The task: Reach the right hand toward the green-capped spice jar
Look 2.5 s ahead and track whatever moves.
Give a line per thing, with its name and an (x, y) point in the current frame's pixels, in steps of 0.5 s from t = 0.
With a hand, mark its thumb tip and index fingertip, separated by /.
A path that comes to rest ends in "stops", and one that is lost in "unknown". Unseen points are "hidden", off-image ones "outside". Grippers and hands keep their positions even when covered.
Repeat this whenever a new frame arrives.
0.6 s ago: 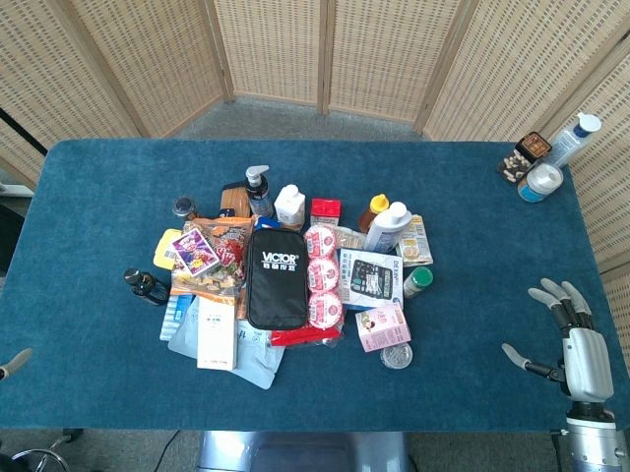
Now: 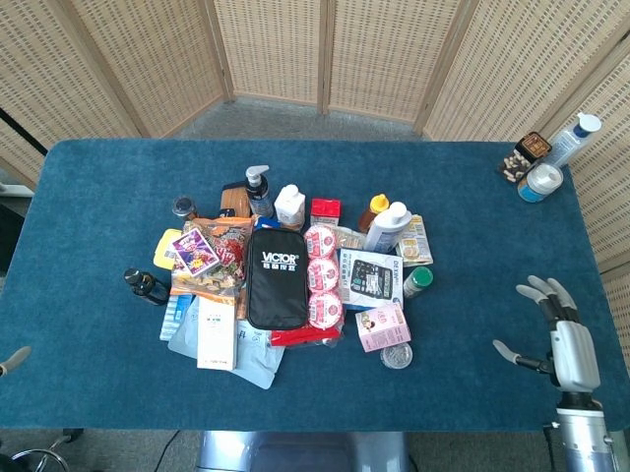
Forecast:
green-capped spice jar: (417, 282) (417, 282) (417, 282) (417, 282) (421, 287) (429, 298)
right robot hand: (495, 342)/(518, 288) (455, 314)/(472, 262) (425, 306)/(443, 254) (405, 303)/(424, 252) (400, 296)/(418, 261) (409, 287)/(425, 280)

